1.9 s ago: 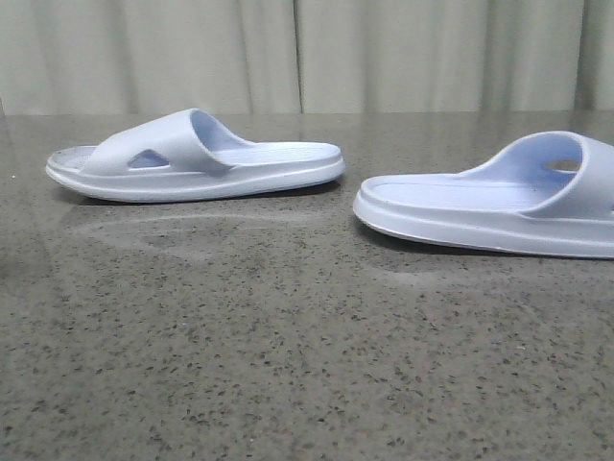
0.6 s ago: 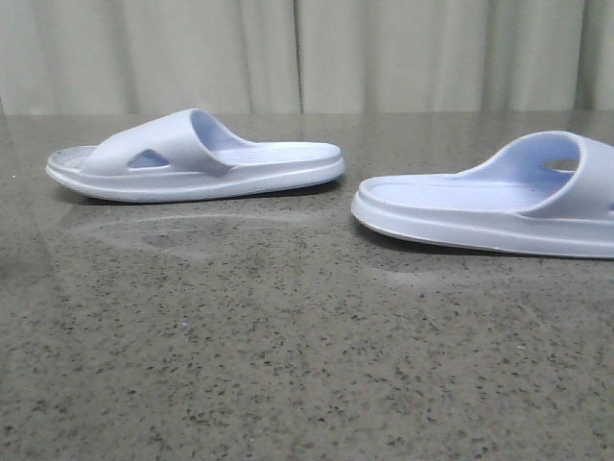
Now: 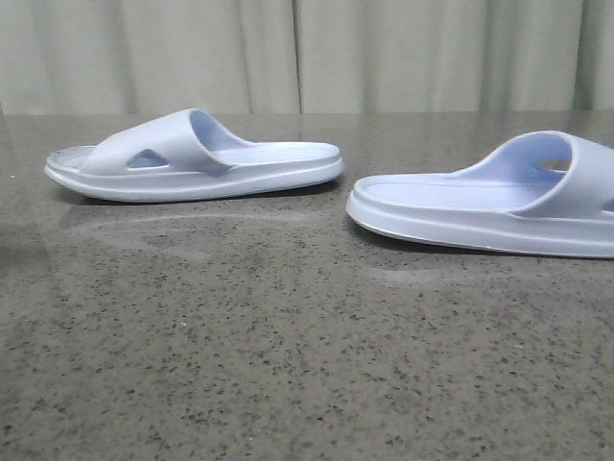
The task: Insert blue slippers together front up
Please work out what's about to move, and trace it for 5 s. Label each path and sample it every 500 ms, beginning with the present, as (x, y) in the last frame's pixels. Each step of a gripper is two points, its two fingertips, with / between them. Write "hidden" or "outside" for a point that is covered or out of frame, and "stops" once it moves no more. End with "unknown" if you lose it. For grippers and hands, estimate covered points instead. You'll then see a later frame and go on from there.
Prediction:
light blue slipper: (196, 163) (196, 163) (196, 163) (197, 163) (205, 160) (203, 156) (197, 103) (195, 63) (198, 66) (203, 93) (203, 131)
light blue slipper: (516, 202) (514, 202) (513, 201) (512, 201) (508, 197) (504, 161) (480, 72) (456, 16) (432, 34) (407, 74) (328, 102)
left gripper: outside (51, 135)/(17, 158) (71, 146)/(45, 172) (91, 156)/(72, 185) (95, 147)/(81, 162) (92, 131)/(76, 147) (74, 78)/(59, 99) (64, 40)/(50, 65) (70, 43)/(57, 68) (81, 64)/(69, 87) (96, 64)/(82, 85)
right gripper: outside outside outside outside outside outside outside outside outside (533, 65)/(547, 85) (449, 99)/(462, 116)

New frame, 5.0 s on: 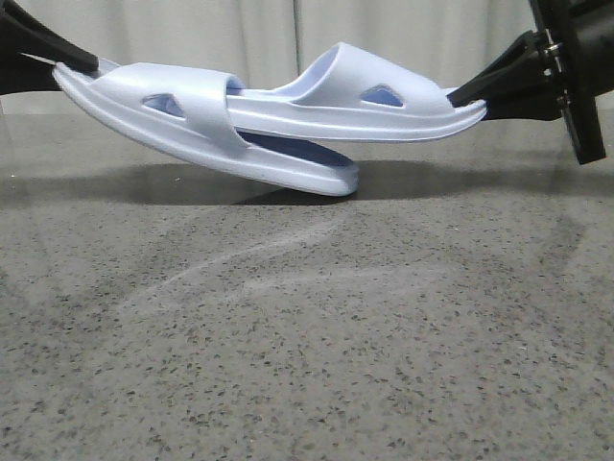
light blue slipper: (203, 131) (194, 130) (206, 112) (210, 127) (220, 136) (219, 158) (220, 167) stops
light blue slipper: (328, 102) (281, 107) (305, 84) (316, 112) (327, 118) (315, 123) (308, 124) stops
left gripper: (96, 64)/(82, 85) (90, 71)/(77, 90) (97, 59)/(85, 81) (100, 62)/(87, 83) (115, 69)/(95, 96) (115, 76)/(76, 130) (23, 79)/(0, 109) outside outside outside outside
right gripper: (449, 99)/(462, 116) (388, 104)/(400, 119) (425, 79)/(437, 102) (459, 71)/(472, 107) (476, 68)/(489, 104) (488, 70)/(502, 106) (538, 58)/(554, 92) outside outside outside outside

